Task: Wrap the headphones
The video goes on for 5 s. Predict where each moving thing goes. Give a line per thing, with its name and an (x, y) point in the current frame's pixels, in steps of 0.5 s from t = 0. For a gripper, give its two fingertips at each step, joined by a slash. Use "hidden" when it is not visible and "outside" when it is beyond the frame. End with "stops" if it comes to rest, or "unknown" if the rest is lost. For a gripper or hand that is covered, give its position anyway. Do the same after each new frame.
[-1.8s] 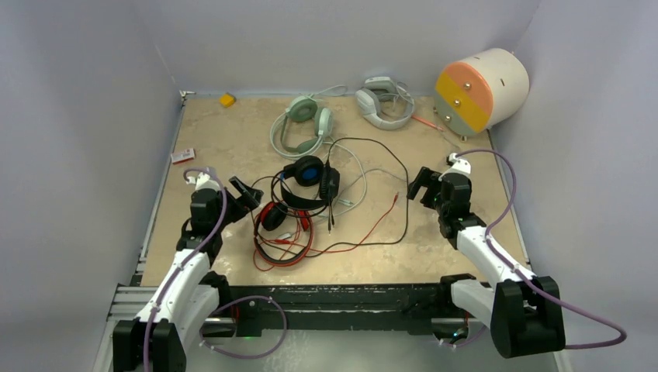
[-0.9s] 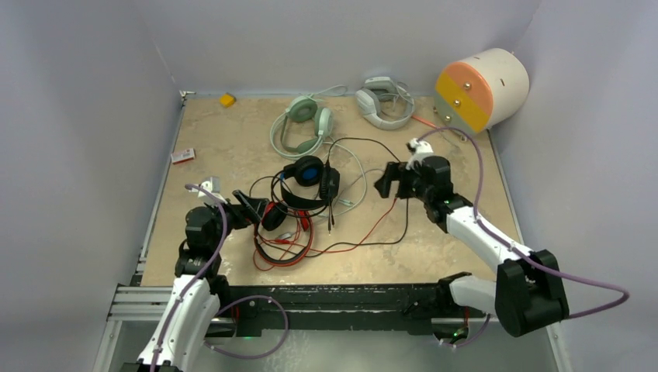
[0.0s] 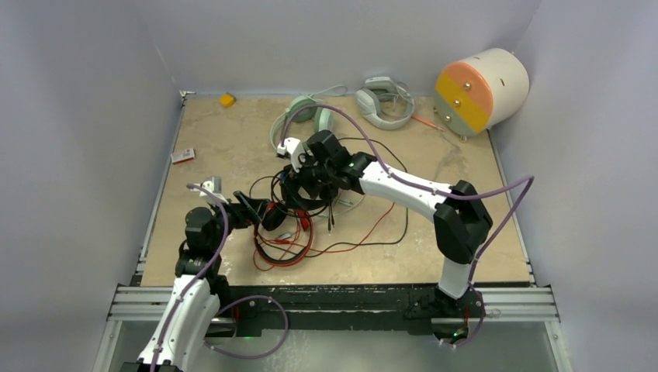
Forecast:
red headphones: (284, 233) (284, 233) (284, 233) (293, 232) (300, 231) (300, 231) (300, 231) (302, 230) (312, 222) (323, 213) (326, 212)
black and blue headset: (309, 184) (309, 184) (311, 185) (373, 186) (422, 186) (414, 185) stops
robot's left gripper: (250, 204)/(268, 201) (252, 205)/(268, 202) (252, 205)/(268, 202) (252, 206)/(269, 202) (250, 206)/(267, 196) (254, 223)/(267, 208) (261, 239)/(273, 224) (256, 235)/(268, 221) (248, 235)/(264, 215) (266, 217)/(286, 207) (277, 206)/(305, 205)
robot's right gripper: (286, 206)/(298, 184) (278, 214)/(286, 196) (285, 199)/(286, 198) (345, 169)/(346, 168) (398, 164)/(410, 162) (332, 196)/(351, 182) (294, 216)/(309, 189) (289, 221)/(296, 196) (300, 213)/(304, 199) (336, 190)/(346, 182) (341, 196)/(351, 191)

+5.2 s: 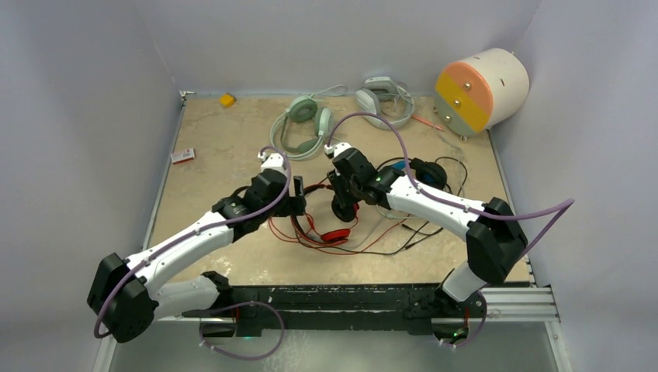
red headphones: (324, 214) (321, 215) (320, 210) (315, 198) (287, 155) (263, 121) (256, 129) (259, 138) (302, 147) (330, 157) (329, 192)
robot's left gripper: (278, 201)/(305, 202) (282, 200)/(304, 202) (285, 208)/(289, 209) (282, 199)/(284, 199) (257, 145)/(259, 144) (235, 116)/(237, 116) (218, 118)/(221, 118) (229, 131)/(232, 130) (295, 143)/(297, 143) (323, 151)/(324, 151) (312, 179)/(313, 180)
robot's right gripper: (340, 198)/(349, 193) (337, 198)/(346, 193) (334, 197)/(345, 192) (339, 181)/(368, 168) (367, 191)/(396, 181) (330, 213)/(350, 194) (309, 230)/(321, 210) (291, 214)/(301, 194) (293, 209)/(294, 205) (309, 205)/(309, 205) (321, 190)/(321, 190)

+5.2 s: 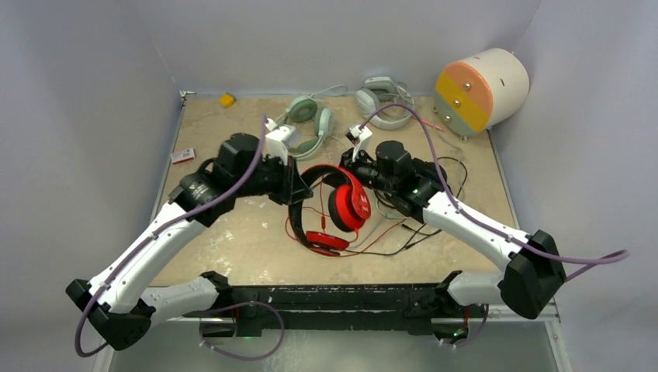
red headphones: (329, 209) (330, 227) (326, 227) (316, 209) (306, 190) (303, 174) (306, 178) (316, 186) (324, 189) (316, 177) (308, 163)
robot's left gripper: (312, 193)/(313, 194) (305, 207)/(307, 208) (300, 203)/(302, 204) (279, 191)/(281, 192) (261, 175)/(263, 176) (257, 167)/(260, 166) (267, 178)/(269, 178) (283, 182)/(285, 182) (291, 186)/(293, 186) (287, 185)/(289, 184) (280, 167)/(282, 167)
robot's right gripper: (325, 178)/(325, 178) (340, 176)/(340, 176) (350, 164)/(350, 164) (349, 171)/(349, 171) (334, 181)/(335, 181) (315, 194)/(316, 193) (306, 169)/(307, 168) (289, 153)/(290, 153) (292, 152)/(292, 152) (302, 157)/(302, 157) (307, 209)/(307, 209)

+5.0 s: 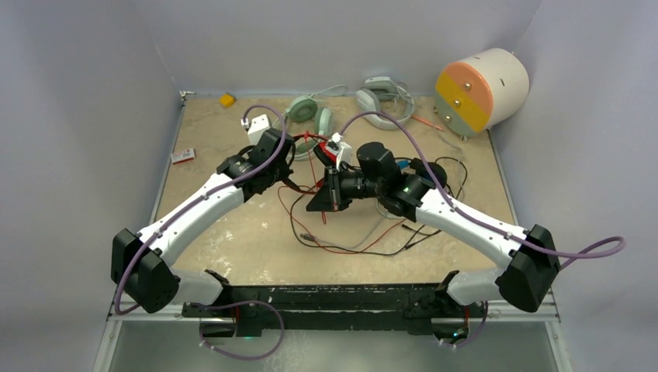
red headphones: (307, 162) (304, 152) (301, 145) (305, 167) (307, 184) (295, 163) (280, 134) (288, 136) (295, 145) (292, 148) (289, 151)
robot's left gripper: (279, 168)/(281, 167) (265, 159)/(267, 158) (264, 154)/(267, 153) (275, 177)/(277, 177) (277, 185)/(279, 185) (270, 184)/(272, 184) (246, 149)/(249, 148) (265, 149)/(267, 148) (271, 158)/(273, 157) (266, 162)/(268, 161) (263, 160)/(265, 159)
robot's right gripper: (307, 209)/(307, 209) (310, 223)/(311, 223) (314, 212)/(315, 212) (316, 170)/(316, 170) (347, 160)/(347, 160) (371, 189)/(371, 189) (375, 212)/(385, 209) (350, 203)/(373, 185) (334, 207)/(352, 185) (328, 207)/(343, 182) (312, 196)/(321, 170)

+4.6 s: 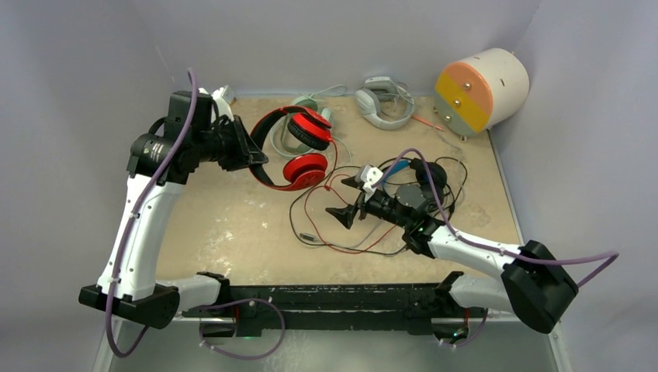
red headphones: (291, 148) (288, 152) (300, 165) (317, 191) (326, 219) (328, 235) (320, 221) (318, 200) (310, 175) (300, 152) (290, 141)
robot's left gripper: (266, 160)/(268, 159) (264, 161)/(266, 160) (287, 172)/(288, 171) (306, 190)/(307, 190) (305, 214)/(307, 215) (299, 217)/(301, 218) (282, 205)/(284, 206) (278, 194)/(281, 194) (275, 182)/(277, 181) (267, 169)/(270, 167) (256, 163)/(258, 161)
robot's right gripper: (326, 207)/(340, 181) (308, 190)/(312, 173) (292, 182)/(292, 179) (298, 179)/(298, 179) (326, 166)/(326, 166) (344, 169)/(344, 169) (351, 171)/(351, 171) (350, 188)/(350, 188) (330, 220)/(330, 220) (324, 234)/(324, 234) (329, 246)/(329, 246)

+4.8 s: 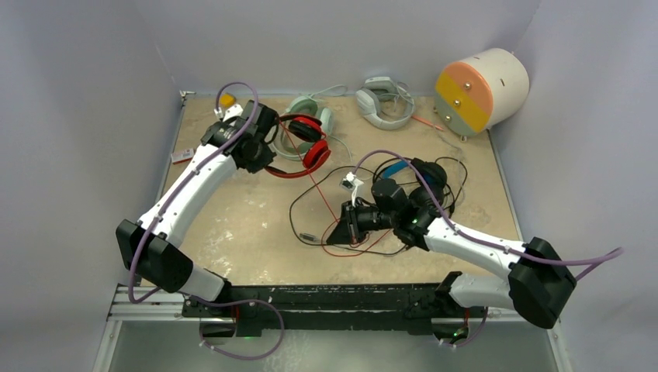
red headphones: (295, 146) (281, 132) (278, 130) (278, 131) (279, 134) (280, 137) (281, 138) (280, 135) (279, 131) (278, 136) (279, 144)
robot's left gripper: (263, 164)/(265, 163) (244, 154)/(246, 153) (247, 143)/(249, 142) (248, 146)/(250, 145) (251, 148)/(253, 147) (251, 149)/(253, 148) (252, 149)/(255, 148) (252, 148)/(255, 148) (250, 145)/(252, 144) (250, 146)/(252, 145) (245, 154)/(247, 153)
robot's right gripper: (327, 241)/(327, 241) (328, 258)/(328, 258) (326, 261)/(326, 261) (324, 255)/(326, 254) (320, 257)/(328, 240) (302, 231)/(312, 208) (293, 222)/(301, 196) (278, 214)/(285, 187) (270, 193)/(272, 187) (299, 212)/(299, 212) (311, 247)/(311, 247)

